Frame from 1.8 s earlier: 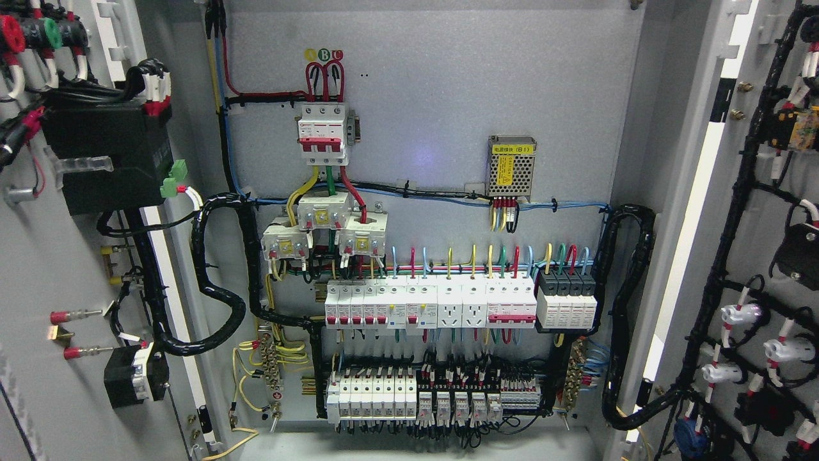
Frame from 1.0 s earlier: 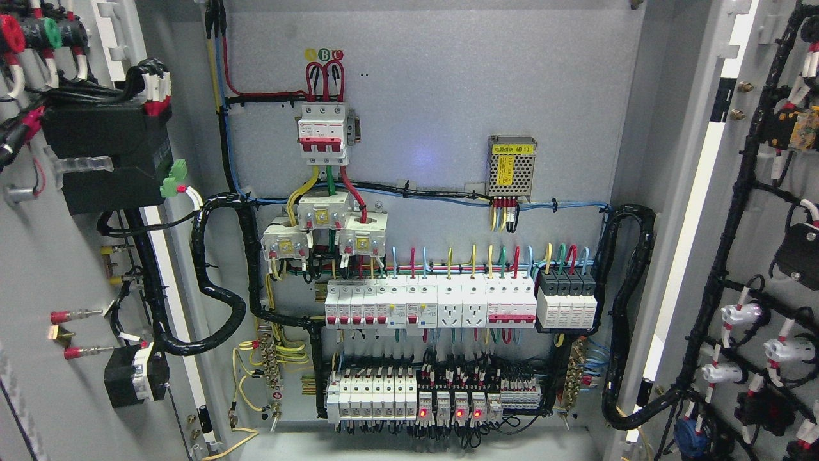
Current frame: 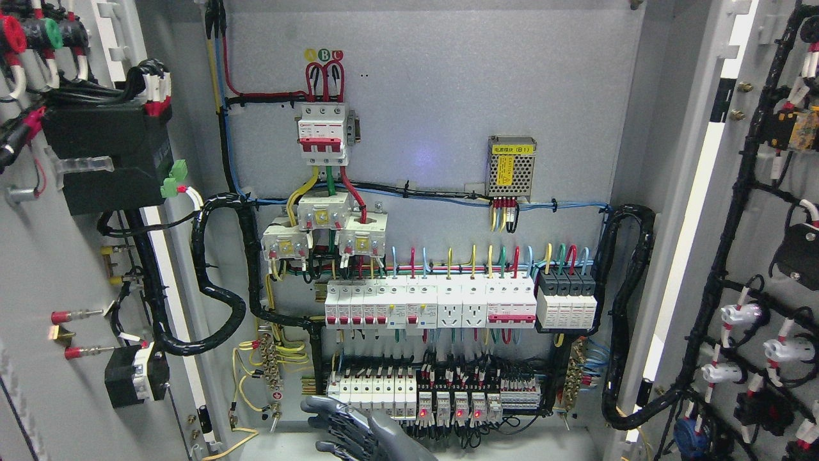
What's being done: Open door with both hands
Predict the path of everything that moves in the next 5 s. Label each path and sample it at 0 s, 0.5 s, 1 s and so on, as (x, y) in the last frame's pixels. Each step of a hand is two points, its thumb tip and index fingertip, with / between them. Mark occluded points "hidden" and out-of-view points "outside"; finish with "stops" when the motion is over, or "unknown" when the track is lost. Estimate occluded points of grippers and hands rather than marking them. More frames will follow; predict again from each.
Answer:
right robot hand: (319, 446)/(302, 405) (375, 444)/(365, 402) (420, 451)/(410, 414) (465, 458)/(456, 427) (507, 460)/(498, 439) (547, 460)/(538, 452) outside (632, 460)/(624, 452) (664, 460)/(657, 444) (687, 459)/(683, 432) (705, 456)/(704, 419)

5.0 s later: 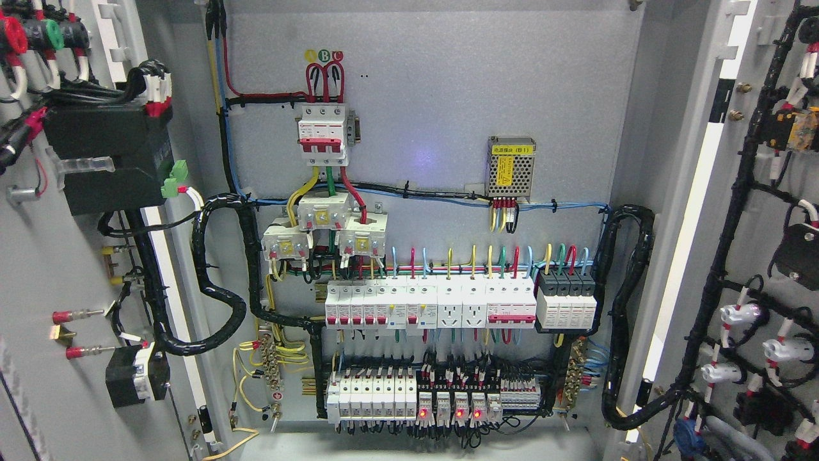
grey cabinet door with black meter and green terminals: (79, 246) (79, 246) (77, 247) (73, 249) (69, 252) (66, 256) (64, 259) stops
left robot hand: outside outside outside (163, 457)/(156, 440) (79, 453)/(71, 437) (32, 457)/(26, 439) outside outside outside outside outside
right robot hand: (705, 456)/(705, 419) (714, 453)/(713, 414) (730, 452)/(725, 411) (754, 452)/(747, 412) (809, 460)/(806, 431) outside outside outside outside outside outside

